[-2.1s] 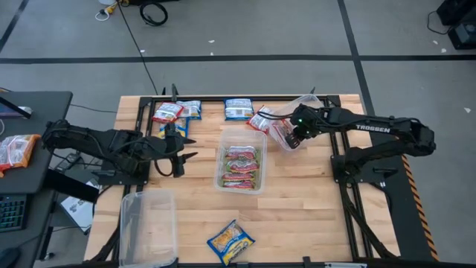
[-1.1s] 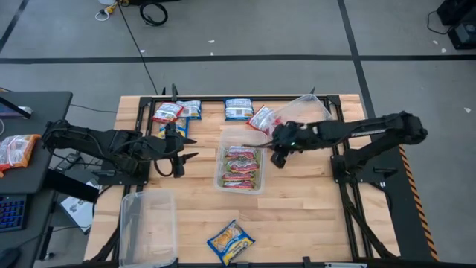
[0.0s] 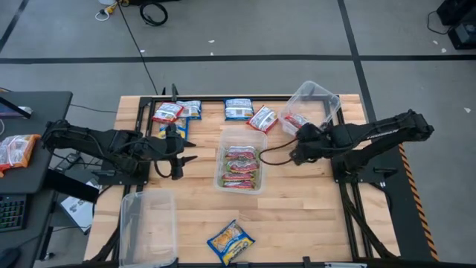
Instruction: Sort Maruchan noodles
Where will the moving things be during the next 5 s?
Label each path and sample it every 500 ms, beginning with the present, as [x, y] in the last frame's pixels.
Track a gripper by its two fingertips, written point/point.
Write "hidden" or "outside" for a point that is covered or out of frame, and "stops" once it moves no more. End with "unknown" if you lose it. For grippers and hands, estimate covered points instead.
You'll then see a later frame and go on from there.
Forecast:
red noodle packet: [300, 124] [300, 124] [309, 123] [314, 123] stops
robot's left gripper: [196, 146]/[198, 156] [196, 153]/[196, 163] [194, 161]/[194, 172] [197, 153]/[197, 164] [200, 145]/[201, 156] [200, 143]/[201, 154] [200, 142]/[201, 153] [200, 139]/[201, 150] [200, 139]/[201, 150] [202, 138]/[203, 149] [203, 137]/[204, 148]
robot's right gripper: [298, 142]/[302, 139] [300, 143]/[303, 139] [325, 140]/[329, 137] [277, 149]/[279, 145] [265, 127]/[267, 117] [269, 132]/[268, 121] [271, 128]/[270, 118] [271, 120]/[271, 109] [271, 126]/[271, 118] [267, 113]/[267, 113] [265, 102]/[265, 102]

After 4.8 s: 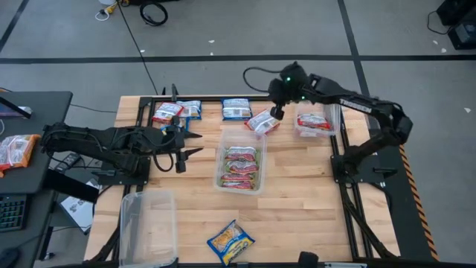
red noodle packet: [263, 123] [262, 123] [261, 120] [259, 116] [261, 114] [265, 113] [269, 113] [270, 111] [269, 109] [294, 95] [318, 104]
robot's left gripper: [203, 137]/[204, 148] [202, 137]/[204, 148] [202, 138]/[203, 149] [202, 136]/[203, 147] [201, 137]/[203, 148] [201, 137]/[203, 148] [201, 137]/[203, 148] [201, 137]/[203, 148] [201, 137]/[202, 148] [189, 134]/[192, 143] [188, 132]/[192, 142]
robot's right gripper: [266, 100]/[266, 99] [265, 117]/[265, 117] [276, 133]/[276, 133] [269, 102]/[269, 102] [256, 116]/[257, 113] [274, 103]/[275, 99] [270, 124]/[270, 117] [271, 119]/[271, 112] [270, 112]/[270, 111] [296, 101]/[296, 100] [316, 105]/[316, 105]

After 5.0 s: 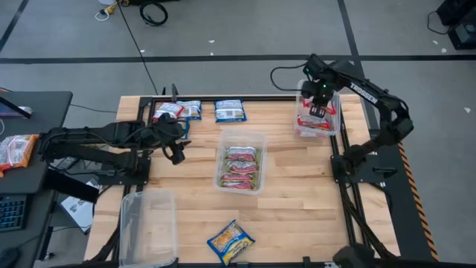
red noodle packet: [318, 104] [315, 112] stops
red noodle packet: [168, 112] [168, 112] [168, 112] [168, 112] [168, 112] hidden [167, 115] [167, 115] [172, 115] [199, 123] [226, 131]
empty clear plastic bin: [149, 229] [149, 229] [149, 229] [149, 229] [149, 229] [149, 229] [149, 224] [148, 221] stops
robot's left gripper: [188, 132]/[192, 142] [186, 133]/[189, 143] [186, 133]/[190, 142] [182, 121]/[188, 129] [173, 116]/[181, 121] [165, 113]/[178, 120] [164, 114]/[176, 121] [164, 114]/[171, 117] [165, 113]/[166, 114] [186, 110]/[187, 112] [216, 134]/[216, 137]
robot's right gripper: [316, 105]/[316, 105] [313, 115]/[313, 115] [311, 115]/[311, 112] [295, 127]/[295, 120] [286, 150]/[285, 143] [289, 160]/[288, 153] [288, 163]/[287, 157] [288, 164]/[287, 158] [286, 161]/[285, 154] [267, 143]/[267, 135] [254, 139]/[254, 129]

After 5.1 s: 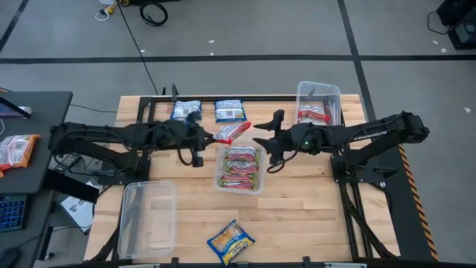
small clear plastic bin: [318, 110] [318, 110] [318, 110] [318, 110] [318, 110] [318, 110] [318, 110] [318, 110] [315, 112] [312, 116] [313, 120]
red noodle packet: [314, 124] [314, 124] [314, 124] [314, 124] [314, 124] [314, 124] [314, 125] [314, 126] [311, 128] [307, 132] [311, 136]
red noodle packet: [314, 115] [314, 115] [314, 115] [314, 115] [314, 115] [314, 115] [314, 116] [314, 117] [311, 119] [308, 122] [310, 126]
red noodle packet: [231, 132] [237, 134] [243, 136] [249, 138] [253, 127] [304, 93] [308, 98] [312, 103] [311, 107] [309, 110] [309, 116]
robot's left gripper: [218, 136]/[218, 139] [228, 135]/[228, 138] [234, 138]/[234, 141] [238, 139]/[238, 141] [224, 123]/[226, 133] [199, 124]/[203, 136] [198, 125]/[203, 137] [199, 127]/[203, 139] [197, 128]/[200, 140] [196, 132]/[199, 144] [197, 133]/[200, 145]
robot's right gripper: [253, 139]/[253, 127] [251, 149]/[250, 132] [252, 142]/[250, 126] [251, 138]/[251, 130] [258, 127]/[258, 120] [306, 100]/[308, 93] [326, 107]/[331, 101] [319, 112]/[323, 106] [315, 108]/[317, 102] [311, 118]/[312, 112] [310, 122]/[311, 117]

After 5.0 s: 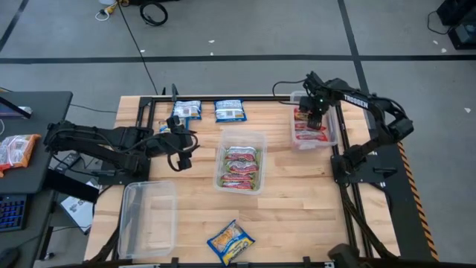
blue and yellow noodle packet: [173, 129] [173, 129] hidden hidden hidden hidden hidden [200, 158] [207, 194] [216, 217] [227, 225]
robot's left gripper: [197, 133]/[200, 145] [196, 131]/[200, 143] [179, 126]/[185, 135] [175, 125]/[185, 135] [178, 130]/[186, 141] [181, 136]/[183, 138] [190, 133]/[191, 134] [195, 155]/[195, 155] [202, 196]/[201, 196] [211, 240]/[211, 240] [225, 232]/[224, 233]
robot's right gripper: [310, 122]/[311, 117] [311, 122]/[313, 113] [303, 121]/[306, 107] [287, 132]/[289, 117] [284, 136]/[285, 121] [284, 136]/[285, 121] [284, 136]/[285, 121] [282, 137]/[285, 123] [267, 172]/[269, 155] [254, 210]/[254, 192] [254, 231]/[250, 213]

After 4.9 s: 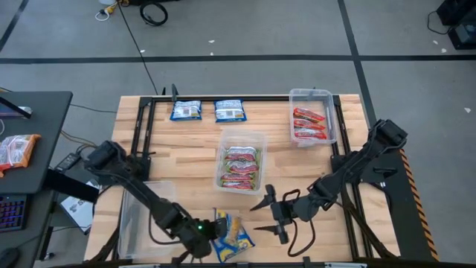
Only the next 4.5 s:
blue and yellow noodle packet: [227, 226] [225, 220] [225, 219] [227, 218] [228, 217] [231, 212] [232, 207] [232, 207] [225, 210] [218, 212]
robot's left gripper: [224, 233]/[224, 234] [228, 223]/[227, 233] [219, 225]/[227, 229] [211, 237]/[221, 236] [213, 244]/[222, 243] [215, 233]/[224, 231] [223, 222]/[230, 220] [222, 221]/[230, 218] [220, 213]/[227, 212] [219, 212]/[220, 212]
robot's right gripper: [254, 229]/[250, 211] [258, 234]/[252, 217] [267, 240]/[260, 224] [281, 252]/[272, 236] [293, 262]/[283, 247] [295, 263]/[285, 248] stops

